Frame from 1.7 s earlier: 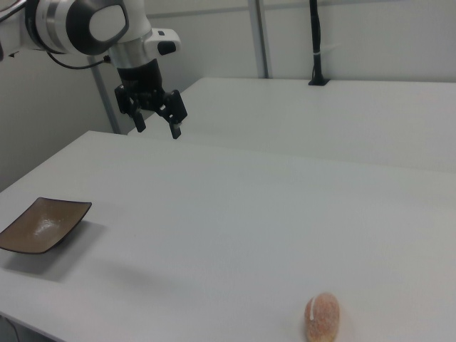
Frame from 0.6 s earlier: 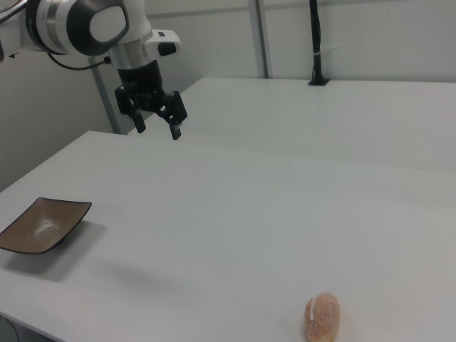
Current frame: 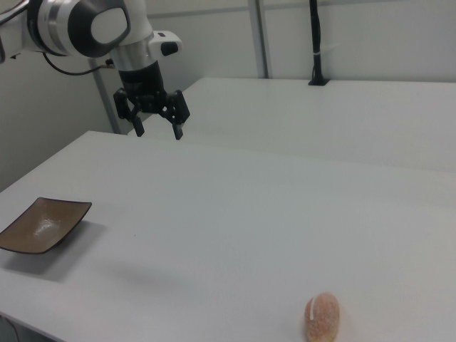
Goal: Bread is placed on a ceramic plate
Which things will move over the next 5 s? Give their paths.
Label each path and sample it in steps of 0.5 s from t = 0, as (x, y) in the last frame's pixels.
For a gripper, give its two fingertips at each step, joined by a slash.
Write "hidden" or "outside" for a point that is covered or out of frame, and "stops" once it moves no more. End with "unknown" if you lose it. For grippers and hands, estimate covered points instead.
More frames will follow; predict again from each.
oval bread roll: (322, 319) (322, 319) (322, 319) (322, 319) (322, 319) (322, 319) (322, 319) (322, 319) (317, 312) (309, 302) (301, 292)
gripper: (179, 138)/(144, 136) (190, 144)/(151, 144) (222, 154)/(182, 152) (279, 196)/(235, 193) (316, 248)/(272, 243) (336, 283)/(291, 277) (340, 306)/(296, 301) (342, 314)/(298, 311) (338, 320)/(302, 317) (328, 322)/(314, 321) (317, 308)/(307, 307)

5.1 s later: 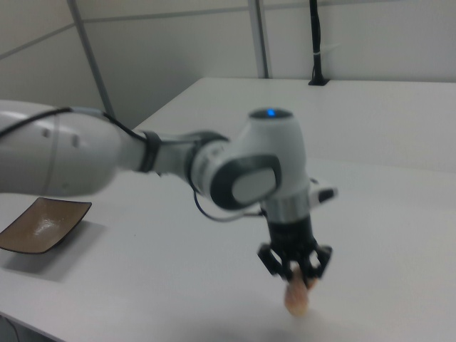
oval bread roll: (299, 290) (243, 228) (188, 191) (132, 181) (76, 172) (54, 191) (41, 214) (39, 222) (38, 229) stops
gripper: (310, 295)/(299, 295) (253, 227)/(244, 227) (188, 177)/(179, 177) (129, 163)/(121, 162) (78, 171)/(71, 171) (58, 188)/(52, 187) (43, 217)/(38, 216) (39, 233)/(34, 232) (45, 233)/(32, 231) (52, 229)/(27, 226) (47, 204)/(21, 201)

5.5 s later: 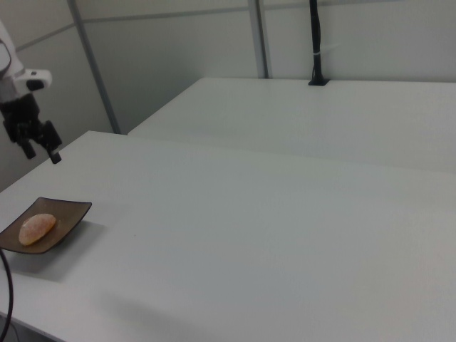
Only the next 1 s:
gripper: (57, 163)/(33, 159) (95, 146)/(75, 138) (142, 147)/(114, 140)

